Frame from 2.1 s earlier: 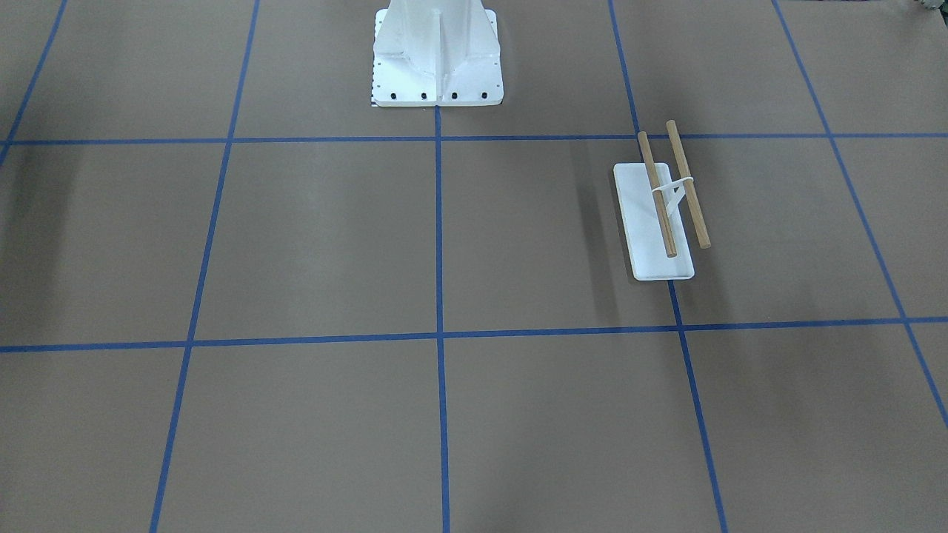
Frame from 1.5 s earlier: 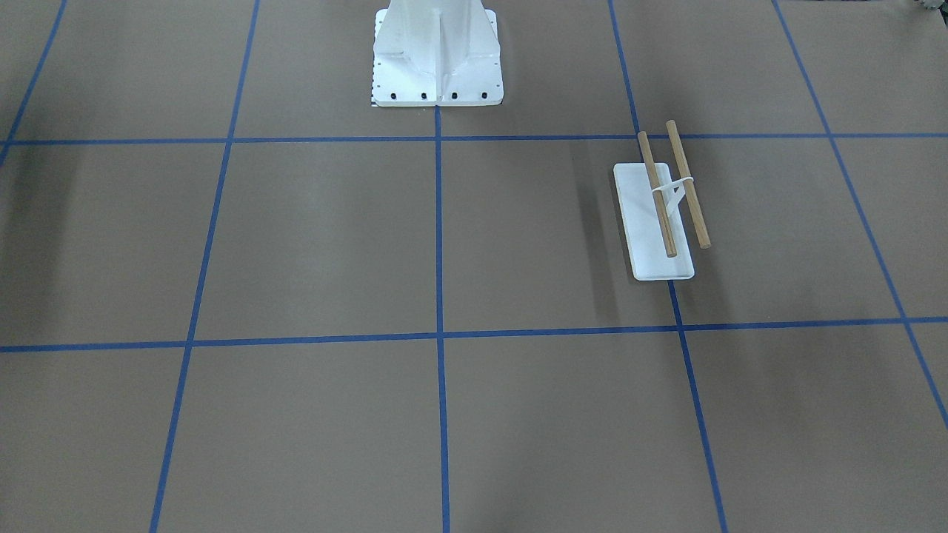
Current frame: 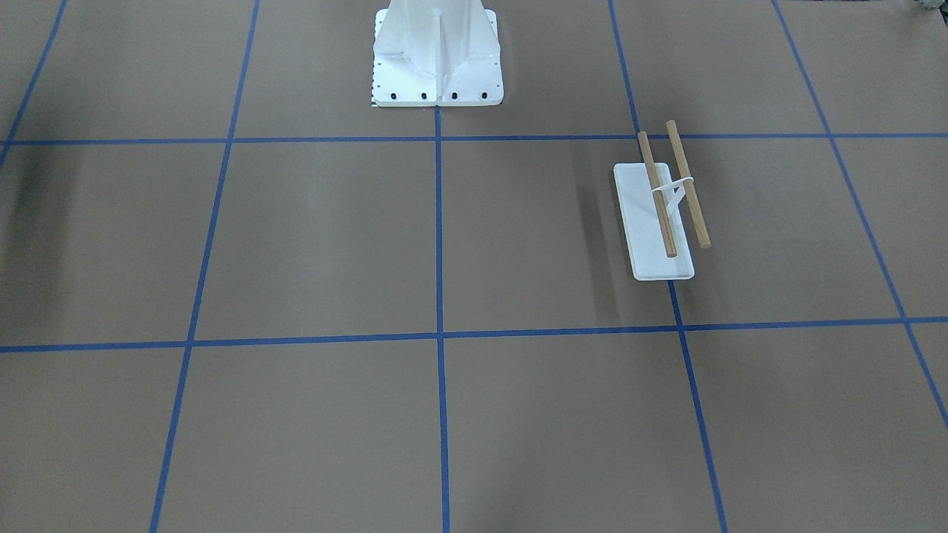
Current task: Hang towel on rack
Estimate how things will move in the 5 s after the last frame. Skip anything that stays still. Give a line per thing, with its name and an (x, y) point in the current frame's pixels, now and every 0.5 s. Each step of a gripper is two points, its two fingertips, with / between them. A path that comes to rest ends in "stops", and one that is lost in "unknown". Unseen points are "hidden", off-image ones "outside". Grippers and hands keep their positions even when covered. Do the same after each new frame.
grey towel: hidden hidden hidden hidden hidden hidden hidden hidden (4, 333) (132, 329) (268, 319)
robot's left gripper: outside outside outside outside outside outside outside outside outside outside/(901, 193) (780, 230)/(731, 207)
robot's right gripper: outside outside outside outside outside outside outside outside outside (92, 316)/(90, 318) (267, 282)/(266, 283)

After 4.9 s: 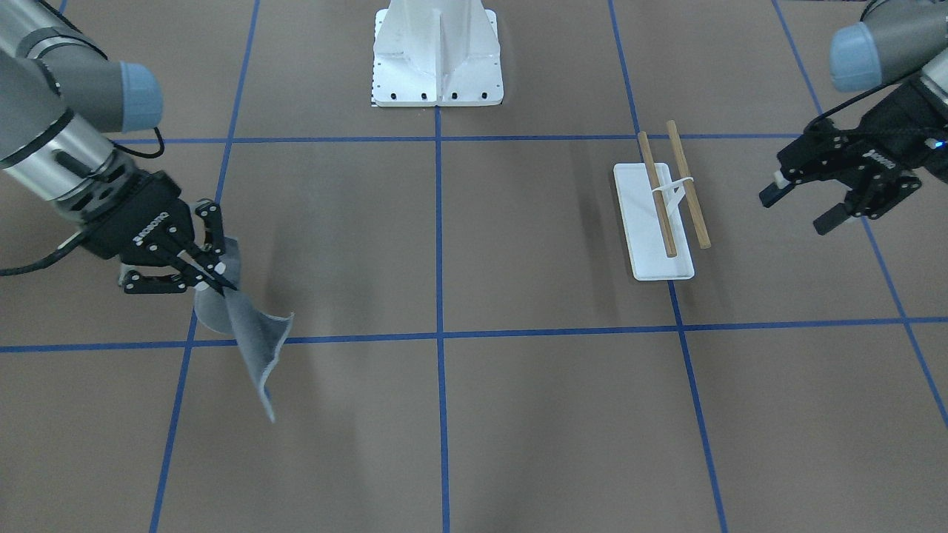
grey towel: (249, 326) (343, 292) (435, 258) (459, 243) (462, 239) (463, 236) (473, 237) (496, 250) (545, 243) (605, 230) (665, 216)
robot's left gripper: (813, 230)/(762, 204) (662, 230)/(618, 222) (568, 225)/(530, 232) (536, 230)/(500, 240) (517, 227)/(486, 234) (498, 231)/(497, 231) (498, 231)/(497, 231) (504, 225)/(503, 225) (546, 211)/(546, 211) (631, 202)/(631, 202) (713, 189)/(713, 189)
robot's right gripper: (234, 292)/(232, 293) (371, 251)/(370, 253) (433, 225)/(432, 226) (458, 209)/(457, 210) (465, 205)/(464, 206) (458, 206)/(458, 207) (461, 191)/(453, 198) (450, 181)/(409, 213) (320, 244)/(257, 271) (179, 284)/(104, 303) (88, 289)/(9, 302)

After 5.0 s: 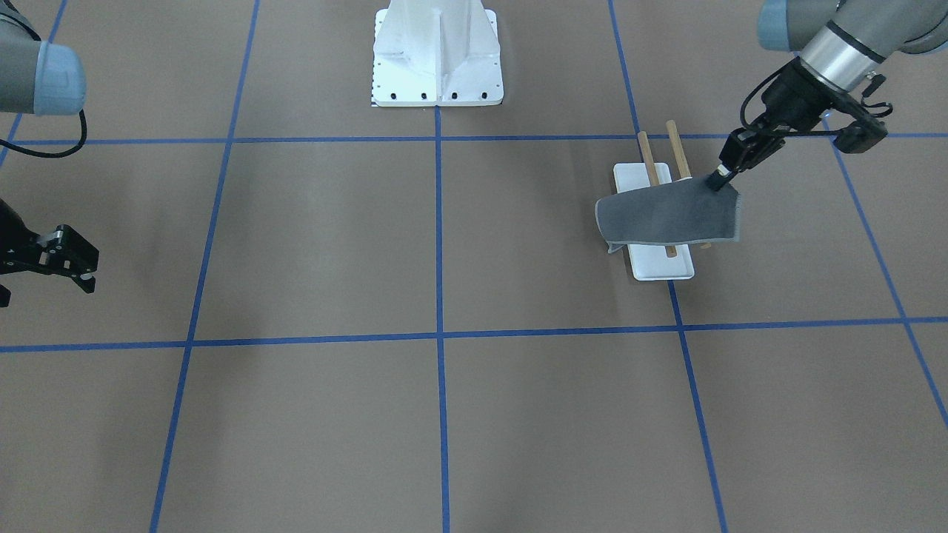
grey towel: (670, 215) (677, 216) (684, 218) (691, 219) stops
robot's left gripper: (719, 189)/(719, 189) (759, 197)/(759, 197) (790, 204)/(769, 202) (893, 215)/(848, 208) outside outside outside outside stops
robot's right gripper: (84, 289)/(5, 302) (38, 293)/outside outside outside outside outside outside outside outside outside outside

